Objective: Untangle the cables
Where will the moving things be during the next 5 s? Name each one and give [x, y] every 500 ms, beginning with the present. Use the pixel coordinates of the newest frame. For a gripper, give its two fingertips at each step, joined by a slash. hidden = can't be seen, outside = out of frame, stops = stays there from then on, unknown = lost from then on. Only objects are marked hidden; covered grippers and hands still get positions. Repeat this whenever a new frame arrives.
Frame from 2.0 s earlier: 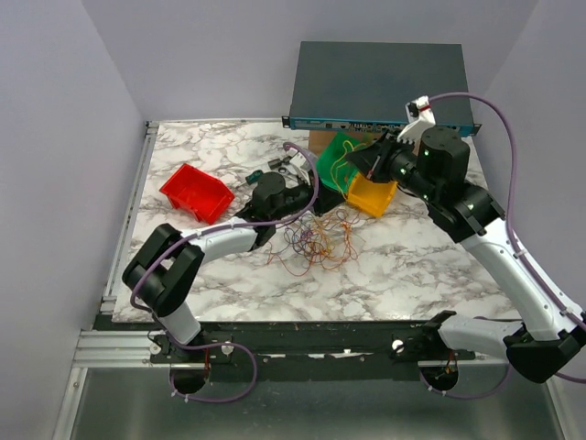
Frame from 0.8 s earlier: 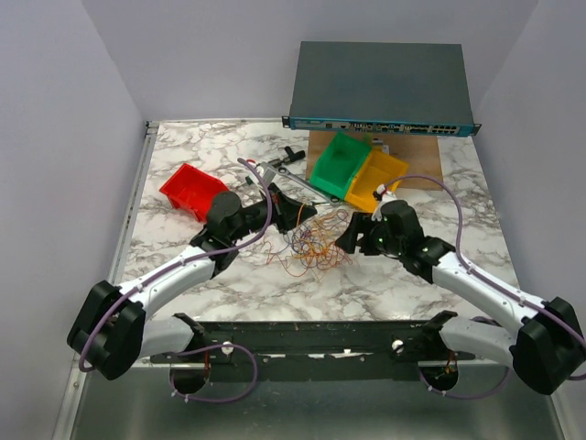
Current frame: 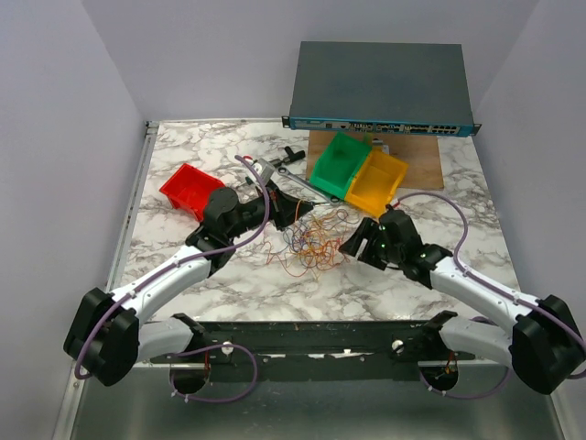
tangled multicolored cable bundle: [311, 240] [309, 238] [308, 237] [305, 235] [302, 232] [303, 234] [305, 234] stops
thin yellow cable: [315, 240] [313, 238] [311, 237] [302, 231] [283, 218] [275, 215] [284, 225] [298, 243] stops
thin orange cable: [320, 251] [318, 250] [316, 248] [321, 246] [334, 242] [362, 234] [370, 227] [386, 192] [398, 138] [390, 133] [381, 154]
robot's left gripper: [312, 204]/[312, 204] [310, 197]/[310, 197] [305, 188]/[305, 188] [298, 182]/[298, 182] [223, 162]/[223, 162] [203, 161]/[203, 161] [225, 182]/[238, 177] [263, 195]/[288, 197] [316, 197]/[333, 210] [339, 213]/[349, 216] [355, 210]/[355, 210]
robot's right gripper: [340, 249]/[358, 258] [332, 253]/[342, 261] [328, 256]/[341, 267] [334, 257]/[334, 257] [397, 218]/[397, 218] [454, 206]/[454, 206] [425, 189]/[425, 189] [437, 152]/[437, 152] [415, 116]/[415, 116] [413, 111]/[413, 111] [412, 127]/[412, 127]

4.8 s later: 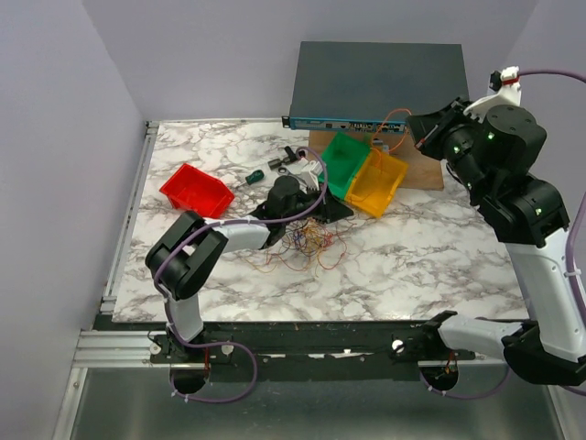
thin orange cable: [389, 136] [367, 181] [341, 212] [291, 176] [242, 151] [216, 168] [204, 190] [201, 194] stops
robot's left gripper: [353, 211]/[353, 211] [353, 200]/[353, 200] [343, 194]/[343, 194] [272, 162]/[272, 162] [224, 149]/[224, 149] [201, 158]/[201, 158] [192, 168]/[192, 168] [178, 175]/[178, 175] [183, 175]/[183, 175] [188, 173]/[191, 171] [182, 166]/[192, 160]
robot's right gripper: [411, 118]/[411, 118] [402, 172]/[402, 172] [355, 193]/[355, 193] [299, 168]/[299, 168] [258, 131]/[258, 131] [221, 155]/[221, 155] [207, 183]/[208, 183] [200, 183]/[200, 183] [198, 182]/[199, 182] [201, 172]/[201, 172] [202, 176]/[202, 176]

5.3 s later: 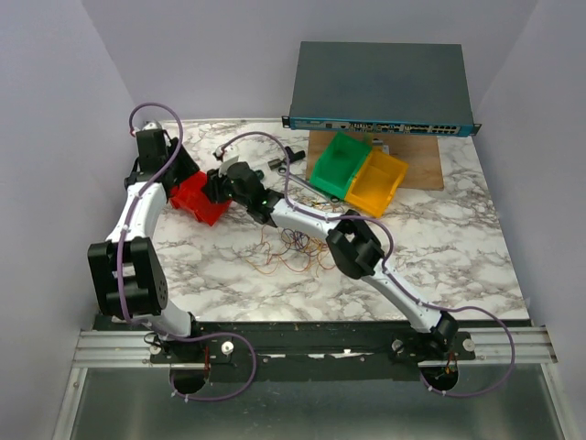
tangled multicolored cable bundle: [302, 234] [302, 234] [302, 234] [302, 234] [304, 233] [307, 230] [313, 226] [311, 232] [307, 242] stops
thin yellow cable: [298, 243] [298, 243] [298, 243] [298, 243] [298, 240] [300, 234] [305, 224] [305, 230] [299, 242] stops
thin red-orange cable: [317, 247] [317, 247] [317, 247] [317, 247] [318, 246] [322, 244] [324, 242] [319, 250] [314, 260] stops
thin dark purple cable: [304, 229] [304, 229] [304, 229] [304, 229] [307, 229] [313, 230] [319, 231] [317, 234] [313, 237] stops
robot's left gripper: [182, 174]/[196, 165] [190, 180]/[215, 167] [252, 214]/[276, 214] [274, 228]/[295, 233] [284, 230]/[303, 238] [287, 214]/[306, 227] [303, 210]/[306, 212] [311, 212]/[311, 212] [306, 217]/[306, 217] [303, 225]/[303, 225] [303, 223]/[303, 223]
robot's right gripper: [201, 190]/[209, 186] [217, 174]/[237, 168] [288, 212]/[309, 208] [320, 238]/[336, 235] [326, 240]/[326, 240] [309, 196]/[309, 196] [312, 189]/[312, 189] [307, 216]/[326, 209] [333, 226]/[349, 223] [317, 224]/[331, 232] [309, 225]/[320, 234]

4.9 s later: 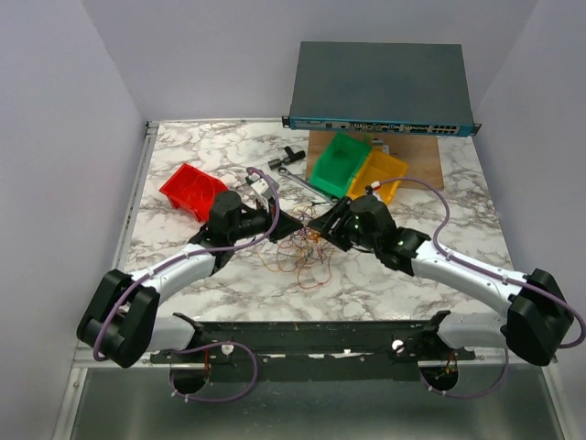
tangled multicolored cable bundle: [303, 244] [301, 242] [299, 236] [295, 233] stops
thin yellow cable: [298, 244] [297, 242] [293, 234] stops
thin red-orange cable: [313, 261] [317, 257] [331, 239] [389, 215] [383, 231] [347, 246] [331, 244] [322, 240] [319, 237] [356, 222] [406, 193]
robot's left gripper: [303, 224]/[303, 224] [301, 220]/[301, 220] [278, 211]/[278, 211] [252, 211]/[252, 211] [257, 214]/[257, 214] [262, 213]/[262, 213] [260, 211]/[260, 211] [257, 209]/[257, 209] [257, 210]/[257, 210] [252, 210]/[252, 210] [255, 214]/[255, 214]
robot's right gripper: [310, 224]/[321, 233] [321, 224]/[321, 224] [376, 197]/[376, 197] [521, 172]/[521, 172] [440, 163]/[440, 163] [355, 239]/[382, 239] [329, 254]/[356, 249] [327, 259]/[352, 250] [332, 252]/[338, 250] [365, 214]/[366, 214] [428, 190]/[429, 190]

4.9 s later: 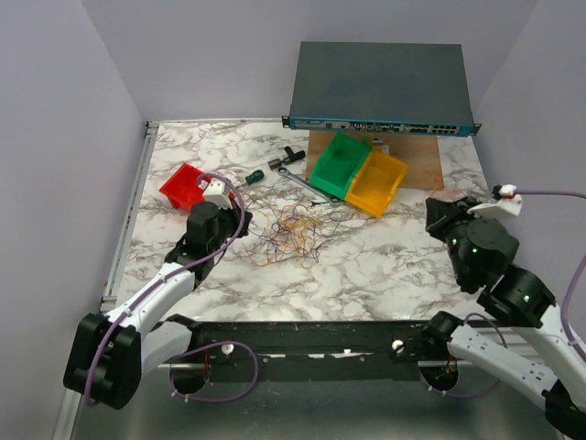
tangled multicolored cable bundle: [293, 234] [295, 235] [290, 239] [278, 246] [259, 255] stops
thin yellow cable: [292, 232] [294, 233] [290, 239] [278, 245] [256, 252] stops
thin red-orange cable: [428, 199] [342, 178] [239, 168] [205, 181] [195, 187] [203, 175] [198, 163] [197, 155] [192, 140] [201, 169] [191, 183]
thin dark purple cable: [316, 233] [317, 233] [316, 234] [310, 239] [294, 246] [294, 246] [297, 244] [299, 242] [300, 241] [297, 244] [294, 246]
robot's left gripper: [251, 213]/[251, 213] [268, 231]/[268, 231] [254, 258]/[254, 258] [240, 255]/[240, 255] [225, 241]/[225, 241] stops
robot's right gripper: [430, 199]/[431, 199] [337, 180]/[338, 180] [235, 170]/[235, 170] [190, 185]/[190, 185] [191, 195]/[192, 195] [199, 183]/[199, 183] [199, 166]/[200, 166] [194, 161]/[195, 161] [190, 145]/[191, 145] [197, 177]/[197, 177] [188, 188]/[188, 187]

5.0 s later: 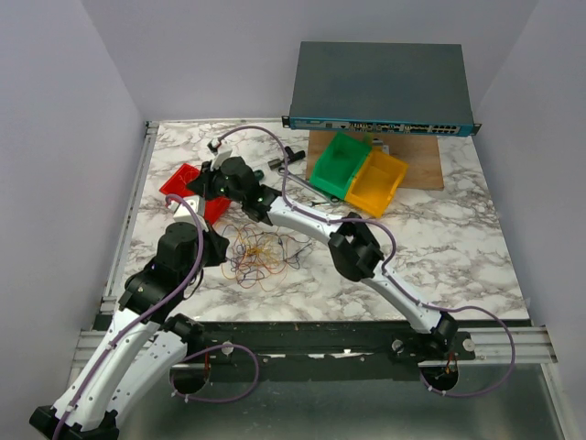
thin yellow cable: [256, 252] [256, 252] [256, 252] [256, 252] [257, 252] [259, 252] [260, 252] [266, 255] [267, 265] [268, 267] [261, 261]
thin red-orange cable: [191, 183] [191, 183] [195, 190] [197, 192] [201, 193] stops
thin dark purple cable: [294, 246] [294, 246] [294, 246] [296, 245] [294, 247] [293, 249] [292, 249] [302, 246] [322, 229] [409, 217] [397, 224]
robot's left gripper: [227, 240]/[227, 240] [227, 240]/[227, 240] [227, 240]/[227, 240] [228, 240]/[228, 240] [233, 238]/[233, 238] [241, 239]/[241, 239] [244, 241]/[244, 241] [243, 245]/[259, 242] [253, 246]/[277, 245] [272, 249]/[272, 249] [260, 233]/[260, 233]
robot's right gripper: [187, 187]/[188, 187] [186, 187]/[186, 187] [185, 201]/[196, 197] [188, 185]/[205, 178] [280, 223]/[302, 219] [307, 239]/[332, 239] [305, 244]/[316, 244] [325, 229]/[326, 229] [344, 210]/[345, 210] [444, 197]/[444, 197] [421, 199]/[421, 199]

